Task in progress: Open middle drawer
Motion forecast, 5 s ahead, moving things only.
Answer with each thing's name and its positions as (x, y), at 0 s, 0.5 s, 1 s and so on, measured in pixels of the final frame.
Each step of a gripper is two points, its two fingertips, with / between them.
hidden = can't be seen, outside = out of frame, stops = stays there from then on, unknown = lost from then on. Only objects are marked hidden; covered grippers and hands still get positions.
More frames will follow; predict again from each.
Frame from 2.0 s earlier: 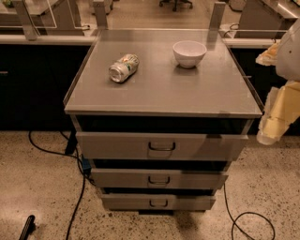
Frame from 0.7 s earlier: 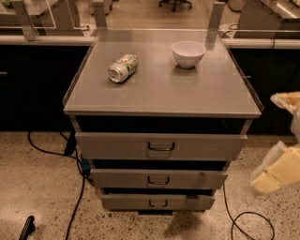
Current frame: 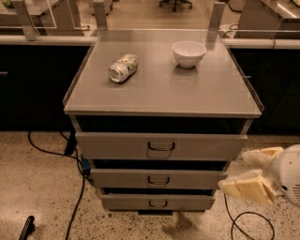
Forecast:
robot gripper: (220, 185)/(243, 155) (226, 176)/(231, 167) (221, 181)/(223, 178) (209, 173)/(211, 170) (199, 165)/(202, 163) (194, 170)/(198, 168) (190, 177)/(194, 174) (185, 180)/(189, 178) (181, 184)/(184, 182) (177, 183)/(180, 181) (175, 174)/(179, 173)

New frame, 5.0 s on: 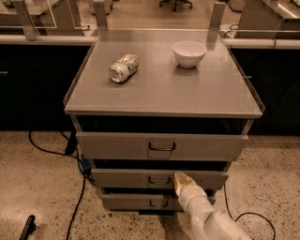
grey drawer with black handle: (159, 178) (159, 178) (159, 178) (159, 178) (159, 178) (159, 179) (159, 181) (159, 183) (159, 187) (159, 190) (159, 195)
robot gripper: (175, 174)/(179, 173) (177, 173)/(181, 171) (183, 166)/(187, 165) (188, 161)/(193, 160) (188, 162)/(193, 162) (187, 166)/(192, 165) (189, 167)/(193, 167) (191, 168)/(195, 168) (192, 169)/(196, 169) (196, 177)/(200, 177) (203, 190)/(207, 189)

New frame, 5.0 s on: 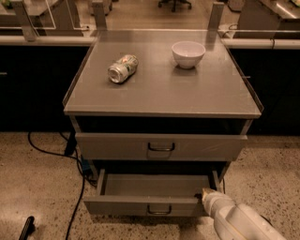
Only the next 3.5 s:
grey drawer with black handle: (159, 195) (159, 200) (159, 204) stops
robot gripper: (203, 190)/(207, 189) (203, 200)/(207, 200) (201, 201)/(204, 200) (199, 198)/(202, 197) (199, 195)/(202, 194) (197, 193)/(204, 192) (191, 193)/(210, 194) (180, 195)/(226, 201)

